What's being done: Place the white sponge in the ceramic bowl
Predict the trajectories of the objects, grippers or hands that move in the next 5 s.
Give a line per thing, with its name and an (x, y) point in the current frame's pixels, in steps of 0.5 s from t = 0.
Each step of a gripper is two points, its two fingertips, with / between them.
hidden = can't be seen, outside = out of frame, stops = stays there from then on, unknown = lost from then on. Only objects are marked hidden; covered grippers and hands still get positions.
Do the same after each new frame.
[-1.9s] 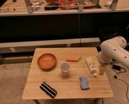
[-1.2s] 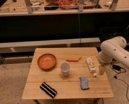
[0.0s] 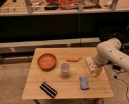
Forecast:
robot's right gripper: (95, 76)/(91, 61) (91, 77)/(86, 63) (87, 79)/(83, 65) (86, 82)/(81, 68) (86, 85)/(80, 71) (87, 87)/(80, 74) (87, 88)/(79, 75) (87, 89)/(79, 76) (88, 89)/(78, 77) (88, 88)/(77, 78) (89, 88)/(77, 78)

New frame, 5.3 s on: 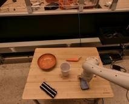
blue-grey sponge: (84, 83) (84, 83) (84, 83) (84, 83) (84, 84) (84, 84) (84, 84) (83, 83) (81, 79) (79, 76) (75, 73)
robot's right gripper: (89, 88)/(78, 78) (89, 88)/(78, 78) (89, 87)/(78, 78) (88, 87)/(78, 78) (85, 84)/(81, 81) (84, 83)/(82, 82) (84, 83)/(83, 83) (84, 82)/(83, 81) (81, 78)/(80, 77) (78, 73)/(77, 73) (74, 71)/(74, 70)

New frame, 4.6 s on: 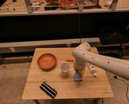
blue-grey sponge: (78, 75) (74, 72) (71, 70) (68, 68) (66, 65) (63, 63) (61, 61) (59, 60) (56, 59) (54, 59) (53, 59)
translucent plastic cup: (65, 69) (65, 69) (63, 68) (61, 68) (59, 69) (58, 71) (58, 75) (63, 81) (70, 87) (80, 91) hidden
robot's right gripper: (77, 73)/(77, 73) (74, 70)/(73, 70) (71, 67)/(70, 67) (68, 65)/(67, 65) (65, 63)/(64, 63) (62, 61)/(61, 61) (61, 59)/(60, 58) (57, 57)/(56, 57) (54, 57)/(53, 57) (53, 57)/(52, 57) (52, 57)/(52, 57)

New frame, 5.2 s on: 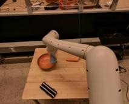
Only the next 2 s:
blue-grey sponge: (53, 59) (52, 59) (51, 59) (50, 58) (50, 58)
robot's right gripper: (52, 57)/(52, 57) (52, 57)/(50, 56) (54, 58)/(47, 55) (54, 58)/(45, 55) (55, 58)/(44, 54)

